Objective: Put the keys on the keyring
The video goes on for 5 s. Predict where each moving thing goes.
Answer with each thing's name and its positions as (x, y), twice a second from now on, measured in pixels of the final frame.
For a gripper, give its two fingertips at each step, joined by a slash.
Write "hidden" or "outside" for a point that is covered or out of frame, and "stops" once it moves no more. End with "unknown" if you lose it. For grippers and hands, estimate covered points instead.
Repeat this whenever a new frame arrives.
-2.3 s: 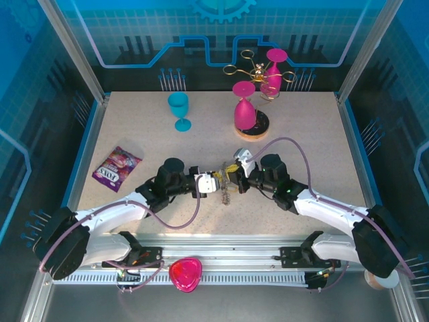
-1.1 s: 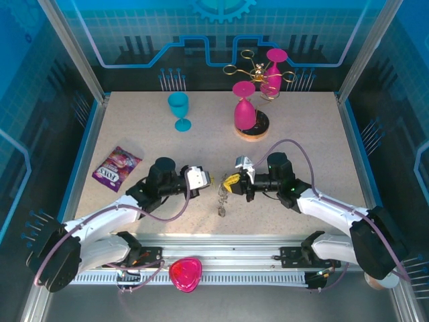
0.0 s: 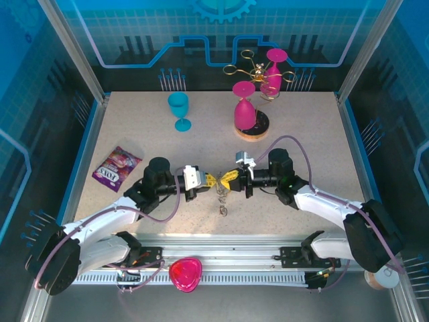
metal keyring disc with tagged keys: (222, 194) (222, 189) (223, 185) (221, 184) (217, 185) (217, 190) (220, 194) stops
robot's left gripper: (216, 182)/(216, 182) (216, 178)/(216, 178) (216, 176)/(216, 176) (217, 175)/(218, 178) (213, 174)/(215, 183) (212, 164)/(214, 171) (216, 178)/(216, 183) (216, 180)/(217, 184) (216, 179)/(217, 185) (216, 182)/(216, 184) (216, 184)/(216, 184)
robot's right gripper: (222, 181)/(222, 180) (222, 173)/(222, 173) (222, 170)/(222, 170) (222, 169)/(222, 168) (222, 168)/(222, 167) (222, 177)/(222, 177) (221, 179)/(222, 179) (221, 179)/(221, 179) (221, 181)/(221, 180) stops

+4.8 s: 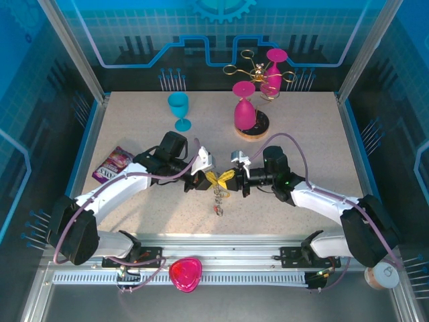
metal keyring disc with tagged keys: (218, 195) (218, 195) (214, 193) (203, 197) (199, 191) (200, 195) (202, 192) (196, 194) (189, 192) (184, 191) (184, 191)
robot's left gripper: (216, 182)/(216, 184) (216, 184)/(216, 184) (208, 173)/(208, 173) (197, 179)/(197, 179) (200, 183)/(200, 183) (202, 184)/(202, 184) (202, 184)/(202, 184) (202, 184)/(202, 184) (176, 179)/(180, 175) (157, 186)/(164, 180) (167, 187)/(172, 183)
robot's right gripper: (219, 181)/(219, 181) (218, 182)/(218, 181) (223, 175)/(227, 164) (211, 197)/(215, 187) (202, 197)/(207, 185) (201, 191)/(204, 184) (208, 190)/(208, 189) (210, 194)/(213, 185) stops

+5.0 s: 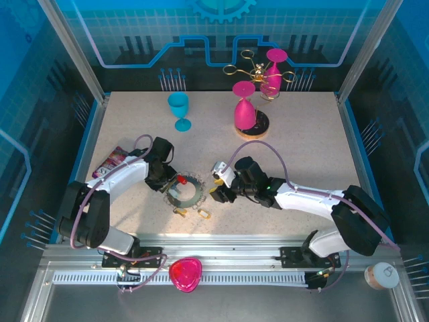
metal keyring disc with tagged keys: (184, 191) (184, 191) (184, 191) (184, 191) (184, 191) (185, 191) (191, 192) (195, 192) stops
robot's left gripper: (167, 187)/(172, 183) (141, 179)/(149, 170) (125, 182)/(133, 172) (124, 182)/(133, 172) (124, 182)/(132, 173) (123, 179)/(132, 170) (133, 163)/(143, 160) (160, 168)/(166, 172) (172, 181)/(175, 186) (176, 182)/(178, 187) (179, 184)/(181, 189)
robot's right gripper: (211, 191)/(215, 183) (191, 186)/(195, 177) (175, 192)/(177, 184) (172, 190)/(174, 183) (170, 188)/(172, 183) (170, 186)/(170, 186) (174, 185)/(174, 184) (180, 186)/(180, 185) (183, 184)/(183, 183) stops

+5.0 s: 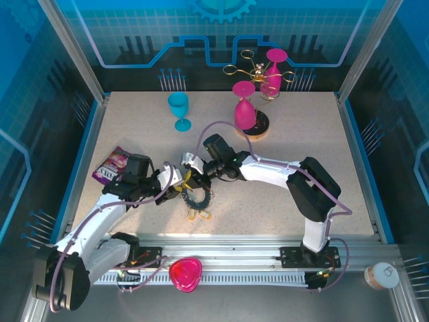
robot's left gripper: (179, 185)/(181, 189) (180, 188)/(181, 189) (182, 186)/(182, 188) (182, 184)/(182, 184) (180, 183)/(180, 183) (182, 184)/(182, 184) (187, 183)/(187, 183) (190, 184)/(190, 184) stops
robot's right gripper: (184, 184)/(184, 184) (184, 184)/(184, 184) (184, 184)/(184, 184) (185, 182)/(185, 181) (188, 183)/(188, 183) (193, 189)/(195, 181) (201, 184)/(202, 173) (197, 188)/(197, 179) (196, 186)/(196, 182) (195, 185)/(195, 185) (199, 184)/(199, 183)

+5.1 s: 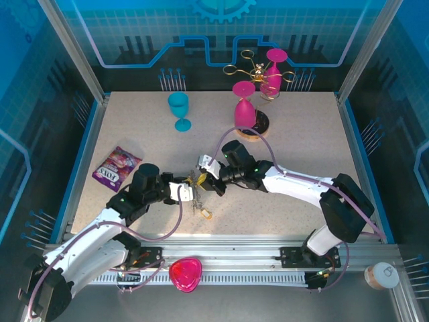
metal keyring disc with tagged keys: (196, 191) (196, 190) (204, 190) (206, 190) (206, 189) (205, 189) (206, 188) stops
robot's left gripper: (191, 182)/(191, 182) (193, 181)/(193, 181) (200, 180)/(200, 180) (204, 181)/(204, 181) (202, 176)/(204, 183) (203, 176)/(204, 180) (205, 178)/(205, 178) (206, 179)/(206, 180) stops
robot's right gripper: (199, 184)/(199, 183) (199, 182)/(200, 177) (211, 181)/(212, 170) (207, 183)/(206, 178) (208, 181)/(208, 180) (206, 178)/(206, 178) (210, 179)/(210, 176) stops

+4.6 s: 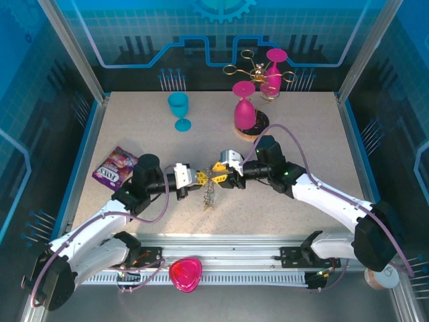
robot's right gripper: (213, 179)/(214, 171) (211, 180)/(211, 174) (211, 177)/(211, 177) (211, 179)/(211, 179) (211, 179)/(211, 179) (217, 183)/(217, 174) (214, 180)/(215, 176) (214, 178)/(214, 177) (215, 181)/(216, 172) (216, 186)/(217, 175) (212, 188)/(213, 175)

